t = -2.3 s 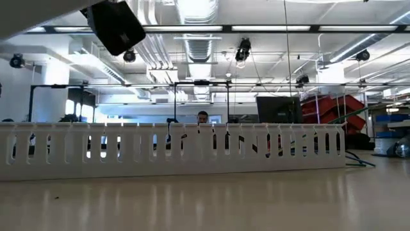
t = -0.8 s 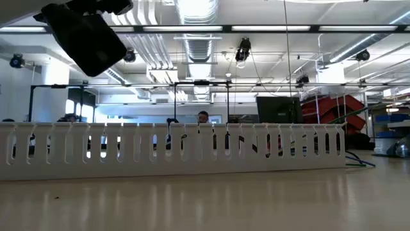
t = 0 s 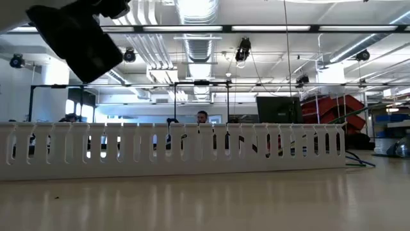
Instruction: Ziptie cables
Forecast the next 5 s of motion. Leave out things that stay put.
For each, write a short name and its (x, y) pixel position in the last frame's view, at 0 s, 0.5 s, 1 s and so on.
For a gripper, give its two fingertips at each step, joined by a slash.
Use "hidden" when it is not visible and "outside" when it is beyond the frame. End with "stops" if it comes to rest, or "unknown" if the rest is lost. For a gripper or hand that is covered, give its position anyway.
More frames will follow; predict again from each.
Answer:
long white duct cover: (16, 10) (16, 10) (28, 13) (99, 30) (183, 62) (206, 66) (197, 58) (190, 56) (186, 53) (200, 62) (219, 76)
left gripper: outside outside outside (58, 28)/(73, 40) (132, 98)/(142, 106) (151, 115)/(160, 117) (141, 107)/(153, 109) (137, 103)/(150, 104) (102, 95)/(126, 102) (83, 107)/(110, 112) (72, 117)/(100, 121)
right gripper: outside outside outside outside outside (169, 51)/(176, 63) (163, 71)/(170, 80) (161, 73)/(166, 82) (160, 66)/(165, 75) (156, 77)/(164, 85) (146, 91)/(158, 99)

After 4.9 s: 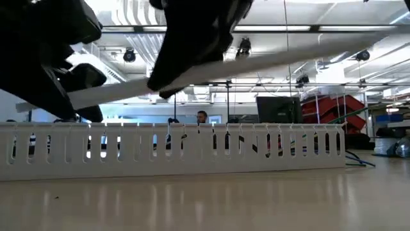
white slotted cable duct: (172, 149) (172, 149) (172, 149) (172, 149) (169, 149) (167, 149) (168, 149) (170, 149) (170, 149) (170, 149) (149, 149)
long white duct cover: (215, 71) (237, 94) (248, 106) (249, 108) (260, 98) (288, 67) (319, 30) (327, 21) (340, 0) (343, 1) (362, 34)
bundle of coloured cables: (205, 146) (205, 146) (205, 146) (205, 146) (202, 146) (201, 146) (202, 146) (204, 146) (204, 146) (204, 146) (184, 147)
left gripper: (72, 119)/(99, 123) (74, 107)/(104, 114) (104, 109)/(122, 104) (112, 109)/(126, 102) (50, 89)/(91, 102) (36, 90)/(85, 110) (104, 93)/(131, 109) (164, 66)/(175, 94) (241, 77)/(224, 101) (252, 163)/(237, 153) (187, 173)/(178, 162)
right gripper: (152, 89)/(163, 98) (121, 101)/(138, 105) (107, 98)/(125, 103) (104, 99)/(123, 103) (140, 105)/(152, 104) (188, 88)/(194, 83) (221, 53)/(225, 49) (237, 44)/(237, 41) (268, 26)/(260, 26) (272, 24)/(263, 26) (288, 54)/(271, 61)

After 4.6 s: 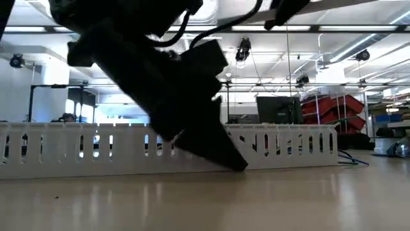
white slotted cable duct: (170, 149) (144, 149) (129, 148) (127, 150) (127, 150) (126, 149) (126, 149) (125, 149) (122, 149) (119, 149) (115, 149)
long white duct cover: (349, 1) (365, 42) (359, 67) (343, 100) (343, 119) (342, 121) (342, 120) (342, 118) (335, 119) (327, 120) (319, 121)
bundle of coloured cables: (204, 146) (179, 148) (165, 148) (163, 148) (163, 148) (162, 148) (162, 148) (161, 148) (158, 148) (154, 148) (151, 148)
left gripper: (243, 169)/(227, 159) (173, 175)/(165, 163) (154, 175)/(147, 163) (153, 175)/(146, 164) (153, 175)/(146, 164) (153, 175)/(146, 163) (152, 175)/(145, 163) (152, 175)/(145, 163) (150, 174)/(143, 163) (147, 174)/(140, 163) (145, 174)/(138, 163)
right gripper: (277, 25)/(267, 28) (290, 61)/(272, 69) (278, 74)/(261, 88) (258, 121)/(248, 116) (259, 137)/(251, 126) (259, 140)/(252, 128) (259, 139)/(252, 128) (259, 138)/(252, 127) (252, 138)/(245, 128) (243, 139)/(236, 129) (233, 140)/(228, 129)

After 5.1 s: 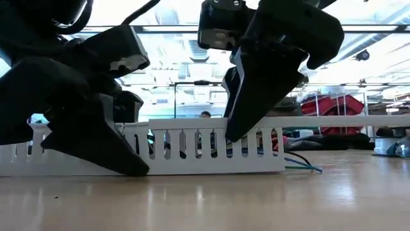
white slotted cable duct: (115, 149) (111, 148) (105, 146) (97, 144) (91, 148) (84, 148) (77, 149) (81, 146) (93, 141) (104, 136) (103, 142)
long white duct cover: (317, 121) (311, 121) (305, 119) (294, 120) (272, 125) (269, 126) (265, 126) (259, 122) (250, 114) (243, 107) (234, 116)
bundle of coloured cables: (150, 148) (146, 147) (140, 145) (131, 144) (125, 146) (117, 147) (109, 147) (113, 144) (123, 138) (133, 133) (133, 139)
left gripper: (144, 174)/(137, 163) (139, 174)/(133, 162) (134, 172)/(130, 160) (128, 170)/(124, 158) (122, 172)/(119, 161) (97, 172)/(103, 161) (71, 172)/(86, 162) (69, 169)/(86, 158) (83, 165)/(97, 153) (95, 160)/(107, 148) (66, 115)/(96, 120)
right gripper: (231, 141)/(226, 130) (225, 139)/(221, 128) (218, 136)/(215, 127) (202, 136)/(203, 127) (175, 142)/(183, 132) (171, 142)/(180, 132) (167, 142)/(178, 133) (150, 139)/(165, 131) (125, 134)/(144, 128) (104, 129)/(128, 124) (105, 109)/(126, 111)

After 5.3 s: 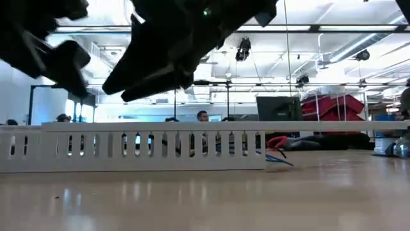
white slotted cable duct: (99, 148) (99, 148) (99, 148) (106, 148) (109, 149) (111, 149) (113, 148) (113, 149) (111, 148) (113, 148) (117, 148)
long white duct cover: (225, 126) (225, 126) (225, 126) (232, 125) (234, 125) (237, 125) (239, 124) (239, 125) (236, 124) (238, 123) (241, 123)
bundle of coloured cables: (131, 146) (131, 146) (131, 146) (138, 147) (142, 147) (144, 147) (146, 146) (146, 147) (145, 146) (147, 146) (150, 146)
left gripper: (38, 76)/(85, 97) (11, 119)/(63, 123) (2, 167)/(59, 158) (17, 170)/(67, 160) (19, 171)/(65, 160) (22, 171)/(66, 160) (25, 170)/(67, 160) (25, 171)/(69, 160) (22, 171)/(66, 160) (25, 171)/(66, 160) (31, 171)/(68, 160)
right gripper: (106, 92)/(125, 100) (99, 113)/(124, 118) (94, 107)/(122, 114) (80, 131)/(112, 129) (79, 132)/(111, 130) (79, 138)/(111, 134) (82, 141)/(113, 135) (79, 134)/(111, 132) stops

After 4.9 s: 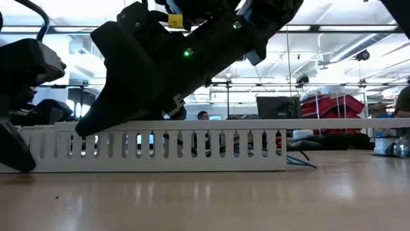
white slotted cable duct: (116, 148) (120, 147) (126, 138) (134, 138) (140, 148) (140, 148) (141, 148) (140, 148) (137, 148) (135, 147) (139, 148)
long white duct cover: (242, 124) (237, 121) (227, 119) (220, 122) (218, 126) (218, 126) (214, 126) (197, 126) (179, 125) (177, 126) (183, 127)
bundle of coloured cables: (149, 146) (154, 145) (160, 139) (167, 140) (173, 146) (174, 146) (174, 146) (173, 146) (169, 146) (167, 146) (172, 146)
left gripper: (30, 171)/(67, 160) (35, 171)/(69, 160) (49, 147)/(76, 139) (39, 126)/(72, 125) (15, 114)/(62, 118) (16, 133)/(58, 130) (12, 168)/(47, 158) (18, 170)/(45, 161) (11, 169)/(38, 160) (0, 166)/(27, 158) (0, 167)/(28, 159)
right gripper: (79, 135)/(111, 132) (72, 133)/(105, 130) (54, 120)/(86, 119) (48, 121)/(80, 120) (59, 136)/(91, 132) (62, 136)/(93, 132) (59, 136)/(89, 132) (40, 136)/(71, 132) (21, 137)/(54, 133) (27, 137)/(58, 133) (29, 137)/(61, 133)

